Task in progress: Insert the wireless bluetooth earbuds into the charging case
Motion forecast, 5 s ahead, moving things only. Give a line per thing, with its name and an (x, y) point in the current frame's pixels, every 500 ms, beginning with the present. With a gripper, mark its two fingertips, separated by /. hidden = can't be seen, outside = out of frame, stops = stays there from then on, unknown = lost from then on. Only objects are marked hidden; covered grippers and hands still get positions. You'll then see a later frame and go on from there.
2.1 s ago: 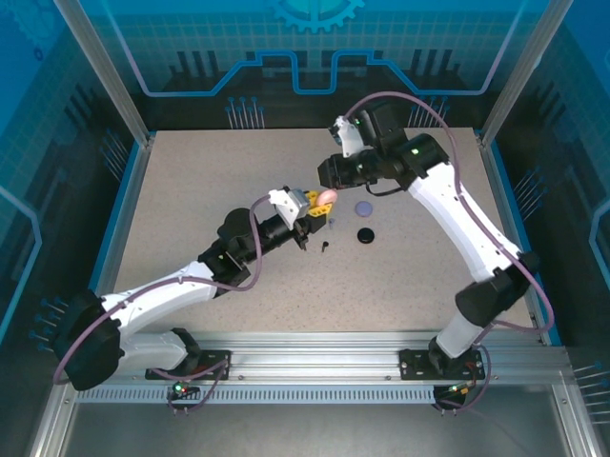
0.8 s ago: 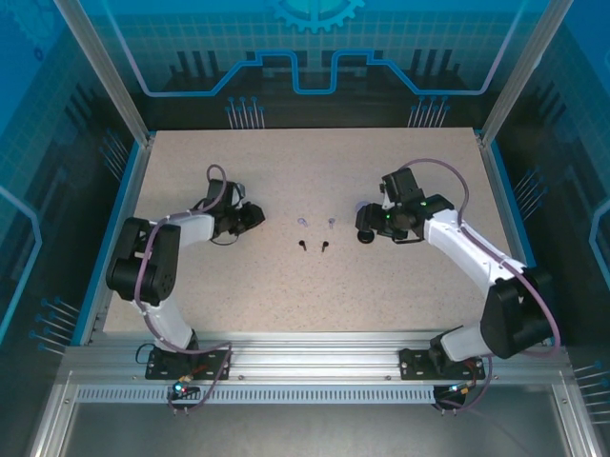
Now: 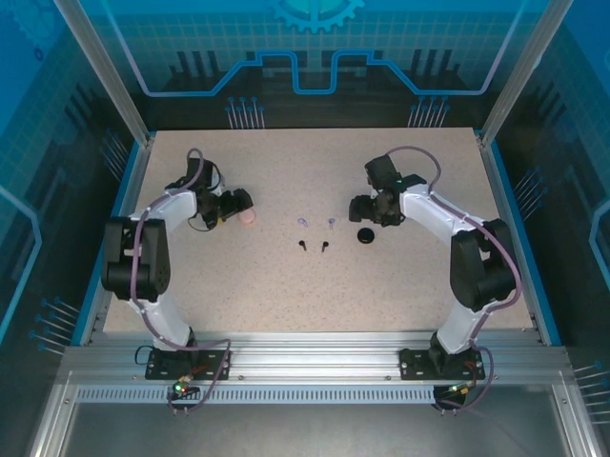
black round charging case: (365, 235) (365, 235) (364, 237) (360, 239) (359, 240) (359, 240) (360, 241) (346, 225) (324, 208) (313, 204) (309, 203)
robot's left gripper: (225, 219)/(248, 207) (237, 184)/(262, 172) (249, 181)/(271, 166) (252, 181)/(271, 163) (258, 183)/(277, 167) (262, 186)/(281, 171) (270, 199)/(292, 187) (277, 238)/(299, 233) (301, 224)/(314, 226) (305, 207)/(314, 209) (307, 206)/(313, 207)
robot's right gripper: (356, 216)/(382, 218) (354, 227)/(378, 225) (354, 236)/(371, 233) (349, 242)/(368, 238) (349, 243)/(367, 239) (349, 243)/(367, 239) (353, 242)/(365, 240) (341, 216)/(353, 221) (315, 200)/(324, 210) (309, 198)/(317, 209) (303, 198)/(311, 209)

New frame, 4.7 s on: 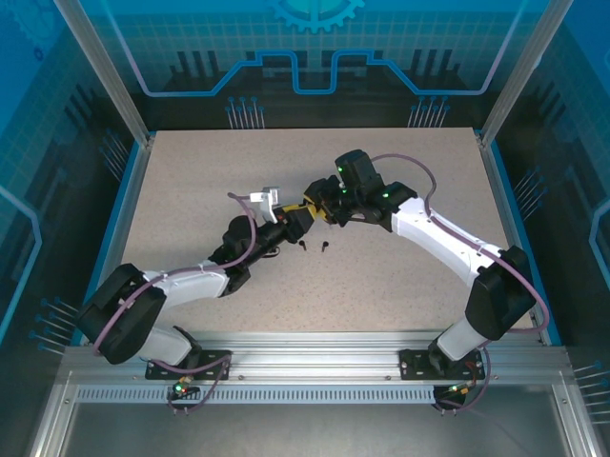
robot's left gripper: (306, 206)/(314, 207) (307, 205)/(312, 206) (306, 204)/(311, 204) (307, 204)/(311, 204) (306, 203)/(310, 204) (316, 213)/(319, 215) stops
robot's right gripper: (307, 197)/(316, 208) (303, 197)/(311, 208) (302, 195)/(310, 207) (301, 190)/(314, 208) (350, 180)/(366, 193) (332, 208)/(346, 207) (325, 213)/(336, 211) (335, 208)/(345, 208) (332, 212)/(338, 211) (327, 210)/(332, 209) (326, 210)/(331, 209)

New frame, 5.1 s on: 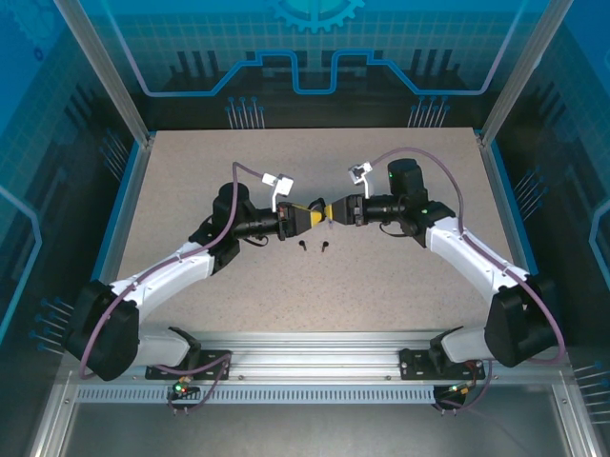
black round charging case: (316, 209) (318, 208) (317, 206) (323, 206) (328, 206) (325, 208) (324, 208) (324, 208) (310, 202) (277, 184) (249, 164)
robot's left gripper: (318, 215)/(320, 216) (319, 214)/(321, 216) (316, 211)/(324, 216) (300, 186)/(316, 195) (310, 201)/(319, 206) (317, 213)/(323, 216) (322, 214)/(327, 216) (323, 215)/(325, 217) (316, 217)/(318, 218) (281, 191)/(284, 194) (252, 167)/(257, 169)
robot's right gripper: (326, 211)/(331, 210) (325, 212)/(328, 211) (324, 207)/(325, 207) (337, 206)/(337, 206) (335, 203)/(335, 203) (332, 206)/(332, 206) (330, 208)/(330, 208) (329, 207)/(329, 207) (327, 205)/(335, 200) (326, 206)/(341, 203) (306, 242)/(320, 238)

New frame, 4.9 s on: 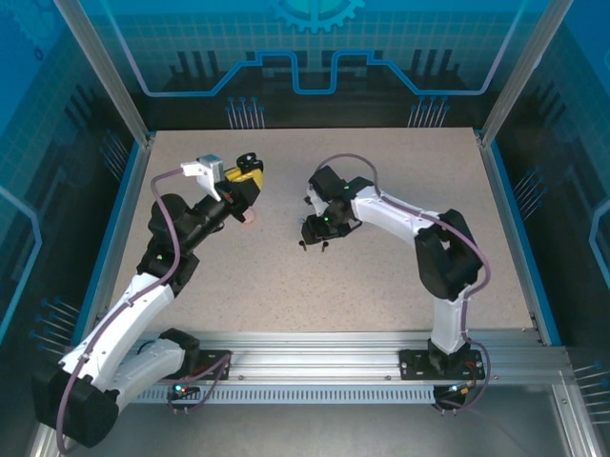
black round charging case: (250, 165) (247, 163) (246, 165) (245, 165) (247, 172) (262, 181) (285, 192) (294, 196) stops
robot's left gripper: (254, 169)/(259, 172) (251, 167)/(256, 169) (250, 168)/(255, 171) (250, 169)/(255, 172) (251, 174)/(256, 176) (268, 187)/(273, 191) (293, 199)/(298, 205) stops
robot's right gripper: (309, 240)/(323, 236) (297, 243)/(310, 238) (297, 246)/(308, 241) (298, 245)/(306, 242) (300, 244)/(303, 243) (310, 196)/(312, 195) (333, 160)/(337, 159) (303, 176)/(306, 174) (296, 183)/(299, 180) (293, 185)/(296, 183) (294, 191)/(296, 189)

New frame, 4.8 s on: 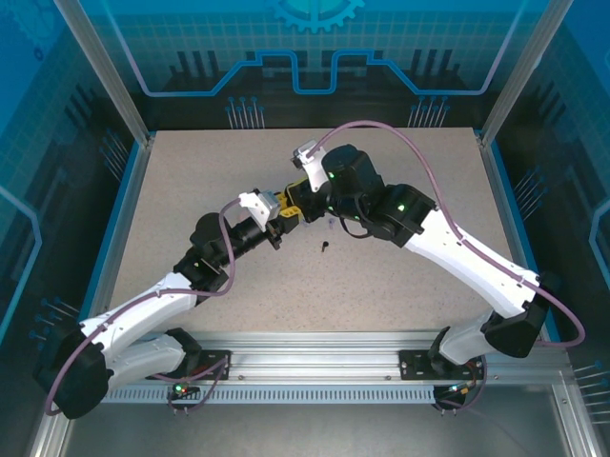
robot's right gripper: (293, 189)/(295, 187) (293, 194)/(296, 191) (287, 182)/(310, 170) (336, 192)/(359, 193) (329, 237)/(345, 239) (322, 239)/(335, 241) (323, 241)/(334, 244) (321, 243)/(330, 245) (322, 243)/(327, 244) (324, 231)/(328, 231) (342, 170)/(346, 171)

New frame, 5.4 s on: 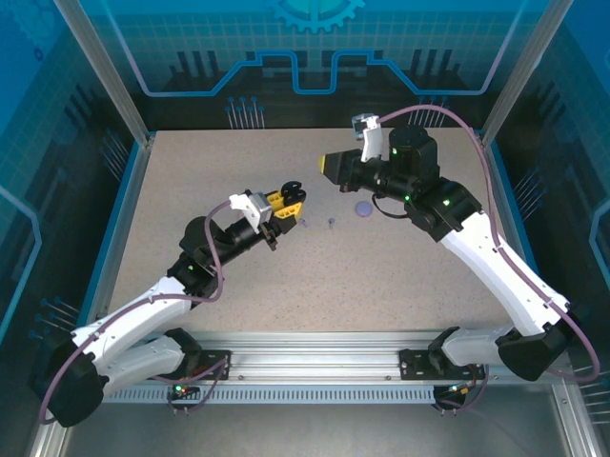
black round charging case: (294, 193) (294, 193) (294, 193) (295, 193) (295, 193) (295, 193) (299, 195) (301, 201) (285, 217) (269, 233) hidden
robot's left gripper: (295, 197)/(300, 203) (296, 195)/(301, 202) (296, 195)/(301, 202) (297, 196)/(301, 202) (297, 197)/(302, 203) (297, 196)/(302, 202) (300, 199)/(304, 205) (306, 201)/(310, 207) (309, 199)/(313, 205) (280, 237)/(285, 238) (264, 255)/(269, 253)
robot's right gripper: (322, 159)/(326, 159) (303, 174)/(306, 171) (298, 183)/(300, 182) (298, 185)/(300, 184) (295, 189)/(302, 184) (304, 178)/(322, 171) (313, 148)/(314, 148) (294, 177)/(295, 177) (323, 184)/(327, 184) (344, 217)/(359, 219) (347, 229)/(364, 231)

